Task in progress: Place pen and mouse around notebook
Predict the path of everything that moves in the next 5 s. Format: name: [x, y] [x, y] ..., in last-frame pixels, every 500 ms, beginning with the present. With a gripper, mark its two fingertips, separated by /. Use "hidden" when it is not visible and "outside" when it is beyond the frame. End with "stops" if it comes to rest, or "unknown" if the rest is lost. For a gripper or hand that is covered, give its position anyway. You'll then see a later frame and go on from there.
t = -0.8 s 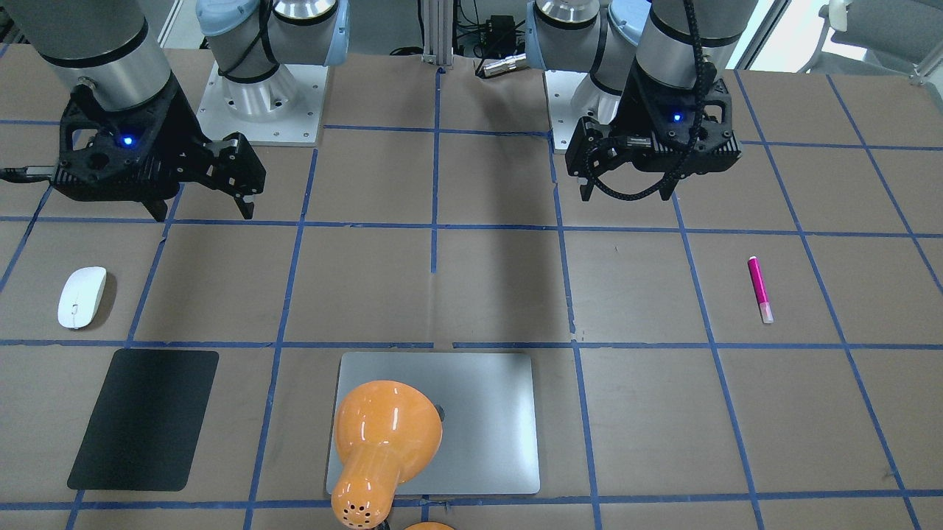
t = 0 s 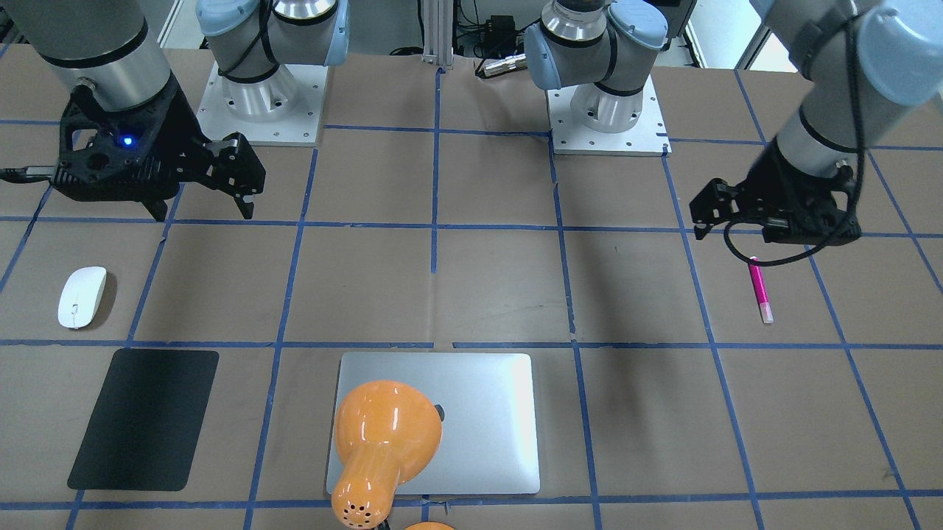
pink pen: [760, 290] [760, 290] [760, 290] [750, 293] [727, 298] [659, 299] [548, 296] [463, 293] [443, 286] stops
white computer mouse: [83, 296] [83, 296] [83, 296] [82, 296] [80, 297] [78, 302] [75, 311] [87, 335] [140, 397] [156, 405] [162, 405]
robot's left gripper: [760, 238]/[698, 235] [802, 283]/[749, 276] [784, 289]/[744, 283] [762, 289]/[754, 288] [749, 293]/[741, 293] [647, 305]/[641, 309] [522, 298]/[517, 304] [448, 283]/[445, 290] [441, 281]/[438, 289] [462, 271]/[440, 305] [550, 250]/[500, 267]
robot's right gripper: [248, 212]/[169, 215] [189, 240]/[114, 243] [88, 290]/[25, 297] [97, 300]/[41, 308] [103, 294]/[48, 300] [106, 298]/[56, 301] [95, 306]/[58, 308] [134, 360]/[94, 362] [177, 406]/[138, 407] [188, 405]/[150, 407] [184, 403]/[123, 405]

